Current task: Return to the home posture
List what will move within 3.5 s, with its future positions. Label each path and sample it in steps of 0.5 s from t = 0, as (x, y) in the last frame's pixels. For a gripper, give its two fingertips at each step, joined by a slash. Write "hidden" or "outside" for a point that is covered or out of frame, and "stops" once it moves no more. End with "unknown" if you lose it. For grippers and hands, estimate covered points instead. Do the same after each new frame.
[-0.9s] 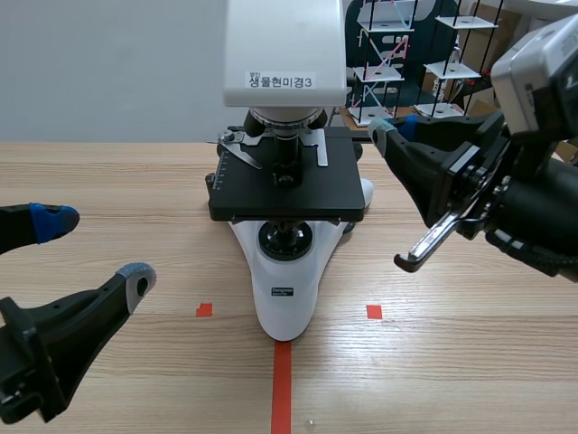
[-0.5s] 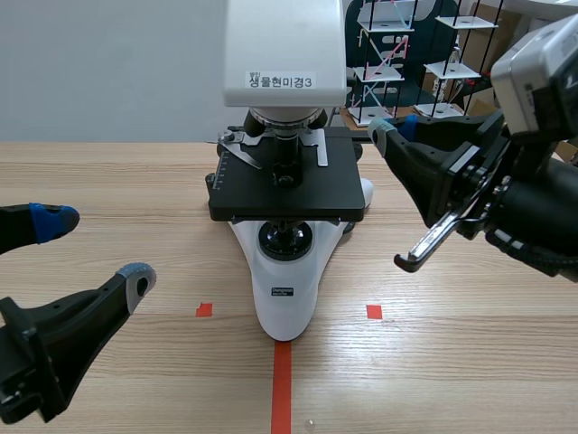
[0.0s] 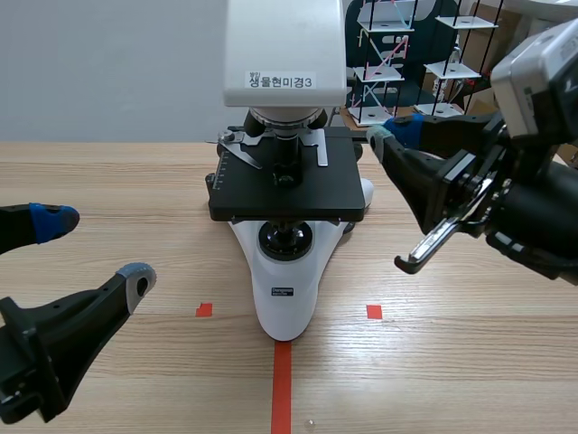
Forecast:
right gripper: (385, 127)/(370, 132) (465, 170)/(396, 222) (509, 193)/(432, 249) (554, 217)/(469, 275) stops

